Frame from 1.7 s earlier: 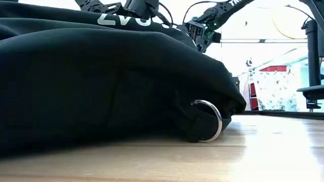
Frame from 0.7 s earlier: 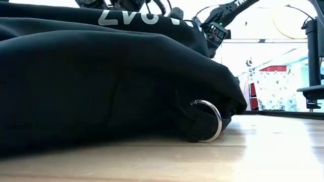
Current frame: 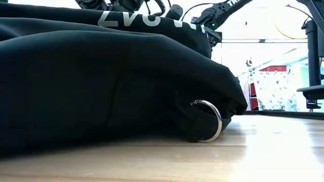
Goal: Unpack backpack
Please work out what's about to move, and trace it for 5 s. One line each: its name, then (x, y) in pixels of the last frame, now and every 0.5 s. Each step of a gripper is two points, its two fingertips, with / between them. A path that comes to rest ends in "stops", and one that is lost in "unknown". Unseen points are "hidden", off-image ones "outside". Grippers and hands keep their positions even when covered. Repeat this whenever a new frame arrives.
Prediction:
black fabric backpack: (105, 78) (105, 78) (104, 78) (107, 81) (114, 83) (130, 85) (148, 82) (137, 83) (127, 84) (127, 84) (129, 83)
left gripper: (142, 47)/(140, 47) (142, 47)/(140, 47) (139, 45)/(137, 45) (139, 44)/(137, 44) (129, 43)/(127, 43) (88, 34)/(86, 35) (64, 24)/(62, 25) (67, 19)/(65, 21) (73, 17)/(71, 19) (78, 17)/(75, 19) (77, 17)/(75, 19)
right gripper: (191, 68)/(187, 67) (191, 72)/(188, 71) (193, 74)/(191, 73) (201, 74)/(199, 73) (214, 71)/(211, 70) (225, 64)/(222, 64) (231, 46)/(228, 45) (191, 19)/(191, 20) (142, 9)/(145, 15) (112, 29)/(119, 39) (115, 38)/(124, 45)

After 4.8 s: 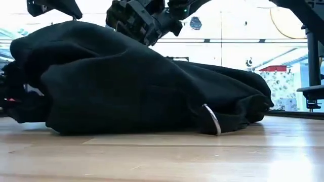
black fabric backpack: (127, 83) (133, 82) (139, 80) (142, 80) (139, 84) (136, 87) stops
left gripper: (82, 16)/(79, 18) (71, 18)/(68, 20) (60, 20)/(58, 22) (54, 22)/(52, 24) outside outside outside outside (97, 8)/(96, 11) outside outside
right gripper: (109, 41)/(119, 50) (125, 34)/(132, 39) (142, 26)/(146, 29) (151, 22)/(154, 23) outside outside outside outside outside outside outside

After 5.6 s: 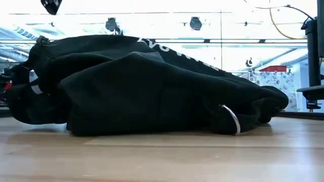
left gripper: outside (76, 11)/(74, 14) (70, 23)/(69, 26) (73, 26)/(72, 29) (75, 28)/(74, 31) (76, 29)/(75, 32) (76, 35)/(74, 38) (73, 39)/(72, 42) (71, 42)/(69, 45) (68, 38)/(66, 41) (64, 29)/(62, 32)
right gripper: outside outside outside outside (254, 26)/(254, 30) (249, 38)/(249, 42) (247, 51)/(247, 55) (246, 56)/(247, 59) (246, 60)/(246, 64) stops

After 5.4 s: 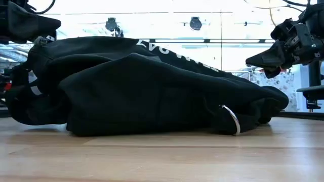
left gripper: (61, 22)/(59, 25) (74, 35)/(72, 38) (74, 44)/(72, 48) (75, 42)/(73, 45) (75, 36)/(73, 39) (74, 34)/(73, 37) (75, 35)/(74, 38) stops
right gripper: (246, 60)/(247, 64) (246, 60)/(247, 64) (249, 55)/(250, 58) (251, 47)/(252, 51) (250, 48)/(251, 52) (252, 47)/(253, 50) (252, 46)/(253, 50) (251, 47)/(252, 50) (251, 49)/(252, 52) stops

